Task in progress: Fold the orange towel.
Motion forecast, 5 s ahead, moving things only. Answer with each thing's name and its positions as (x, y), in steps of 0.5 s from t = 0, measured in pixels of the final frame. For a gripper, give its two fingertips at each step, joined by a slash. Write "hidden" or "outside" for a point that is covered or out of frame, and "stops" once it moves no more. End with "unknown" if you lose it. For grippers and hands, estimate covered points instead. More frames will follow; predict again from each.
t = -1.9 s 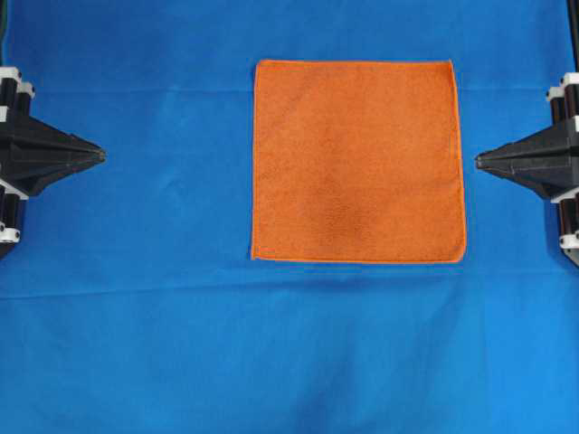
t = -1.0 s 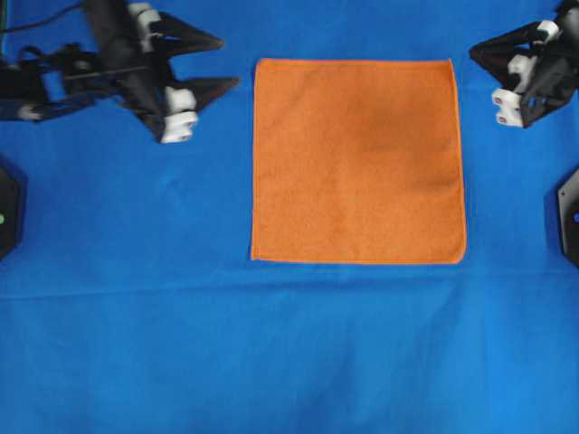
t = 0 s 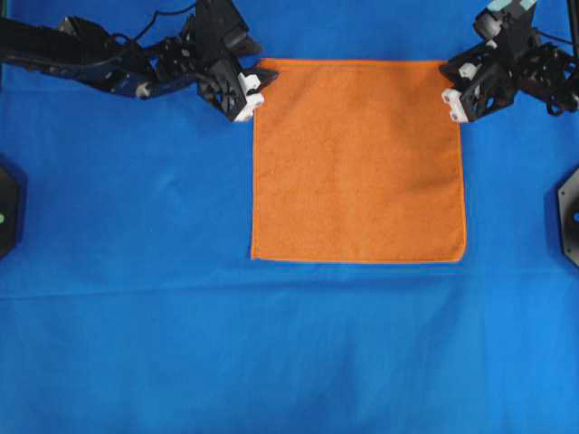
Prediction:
orange towel: (358, 162) (358, 162) (359, 161) (359, 179) (358, 197) (357, 212) stops
robot's left gripper: (265, 47)/(282, 75) (274, 62)/(276, 66) (278, 65)/(280, 69) (272, 95)/(274, 100) (270, 191)/(270, 195) (264, 234)/(263, 238) (265, 218)/(263, 257) (268, 171)/(268, 214) (275, 144)/(279, 185) (273, 139)/(278, 176) (273, 164)/(274, 168)
robot's right gripper: (435, 74)/(453, 58) (440, 73)/(450, 64) (449, 66)/(460, 57) (443, 101)/(453, 91) (454, 181)/(460, 168) (451, 229)/(456, 216) (443, 246)/(452, 220) (441, 225)/(456, 182) (446, 178)/(470, 139) (444, 184)/(468, 147) (445, 176)/(453, 163)

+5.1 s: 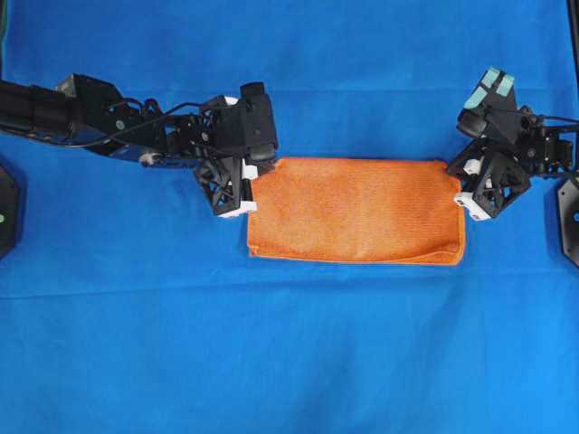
orange towel: (356, 211) (353, 203) (360, 172) (367, 163) (363, 146) (331, 124) (374, 128) (410, 134) (385, 145) (361, 157) (352, 160)
robot's left gripper: (274, 164)/(274, 168) (272, 156)/(272, 160) (270, 142)/(271, 147) (294, 179)/(293, 184) (337, 215)/(336, 221) (344, 214)/(343, 220) (376, 217)/(375, 223) (448, 226)/(447, 232) (417, 237)/(417, 242) (333, 246)/(333, 250) (333, 227)/(328, 268)
robot's right gripper: (444, 176)/(452, 163) (445, 162)/(453, 148) (465, 141)/(473, 126) (447, 117)/(457, 104) (380, 35)/(391, 21) (319, 0)/outside (334, 4)/outside (416, 13)/outside (392, 31)/(403, 17) (329, 50)/(338, 35) (323, 59)/(332, 41)

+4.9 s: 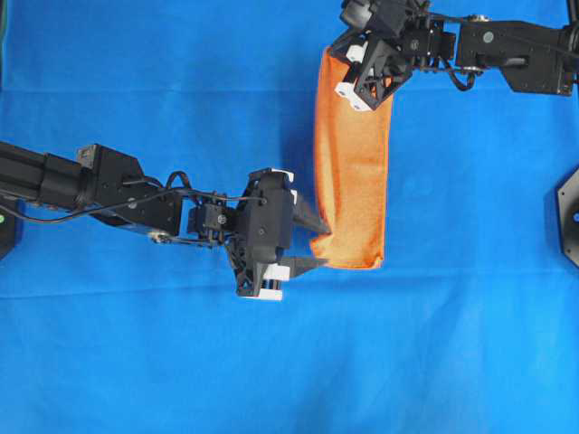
orange towel: (353, 160) (345, 161) (335, 164) (335, 164) (335, 164) (335, 164) (335, 164) (335, 164) (335, 161) (336, 153) (337, 143)
robot's left gripper: (331, 232)/(327, 264) (333, 211)/(329, 259) (271, 139)/(270, 193) (208, 99)/(215, 151) (218, 99)/(225, 150) (289, 57)/(304, 103) (296, 51)/(313, 88) (304, 72)/(306, 76) (302, 73)/(303, 76) (297, 57)/(299, 61) (300, 40)/(302, 43)
robot's right gripper: (325, 56)/(333, 40) (313, 73)/(332, 28) (345, 78)/(365, 29) (405, 137)/(418, 87) (402, 133)/(417, 85) (382, 88)/(406, 51) (373, 96)/(396, 65) (375, 89)/(384, 76) (375, 87)/(383, 75) (373, 72)/(382, 59) (376, 61)/(386, 48)

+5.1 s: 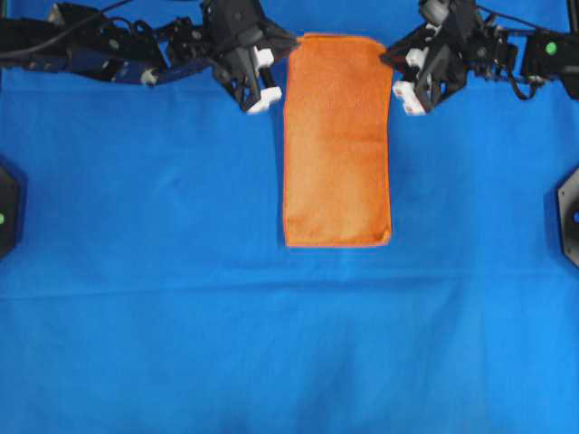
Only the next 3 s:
orange towel: (337, 141) (337, 156) (337, 188) (337, 195) stops
robot's left gripper: (301, 41)/(302, 45) (300, 82)/(301, 86) (294, 174)/(294, 178) (287, 212)/(287, 216) (289, 209)/(286, 234) (271, 181)/(264, 233) (192, 133)/(191, 191)
robot's right gripper: (378, 63)/(387, 49) (379, 89)/(388, 75) (389, 170)/(394, 154) (385, 204)/(390, 188) (380, 233)/(389, 190) (393, 222)/(400, 172) (465, 173)/(475, 113)

